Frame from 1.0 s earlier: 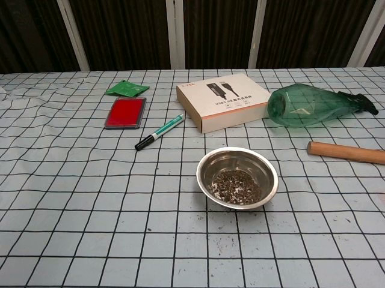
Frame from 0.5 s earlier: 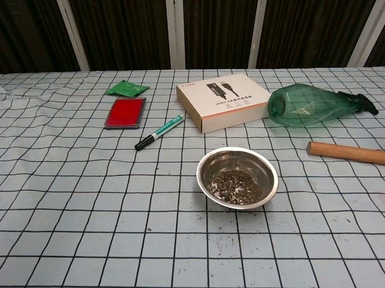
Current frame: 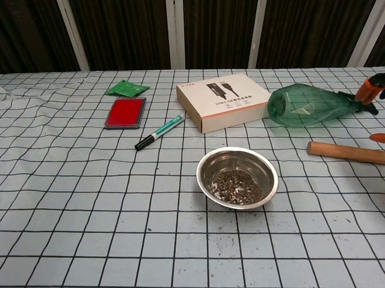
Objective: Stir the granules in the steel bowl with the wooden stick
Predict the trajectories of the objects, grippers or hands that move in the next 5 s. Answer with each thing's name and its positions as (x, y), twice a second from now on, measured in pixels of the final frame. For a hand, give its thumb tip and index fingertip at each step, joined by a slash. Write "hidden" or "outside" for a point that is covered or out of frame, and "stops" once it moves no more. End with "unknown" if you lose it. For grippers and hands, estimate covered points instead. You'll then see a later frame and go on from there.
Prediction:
wooden stick: (348, 152) (348, 152) (348, 152) (348, 152) (348, 152) (348, 153) (348, 152) (351, 140) (361, 115) (348, 85) (343, 75)
five-fingered robot hand with orange fingertips: (370, 137)/(365, 103) (333, 146)/(336, 124) (325, 153)/(328, 133) (322, 156)/(327, 138) (322, 157)/(328, 144) (324, 158)/(332, 147) (324, 154)/(336, 145) (327, 141)/(339, 131) (339, 101)/(351, 90) (355, 44)/(359, 32) (360, 25)/(361, 11)

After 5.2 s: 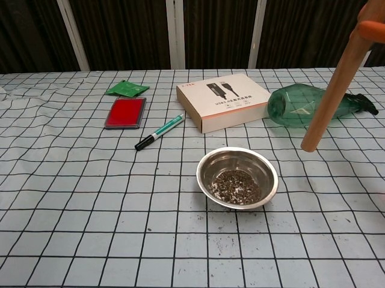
wooden stick: (343, 76) (306, 79) (262, 101) (257, 116) (257, 120) (260, 105) (261, 112) (266, 105) (303, 77) (359, 90) (368, 139)
five-fingered robot hand with orange fingertips: (359, 28)/(361, 13) (333, 8)/(331, 1) (266, 58)/(269, 41) (257, 82)/(271, 48) (258, 87)/(271, 54) (263, 68)/(269, 45) (262, 77)/(271, 49) (268, 71)/(277, 43) (312, 34)/(316, 17) outside outside

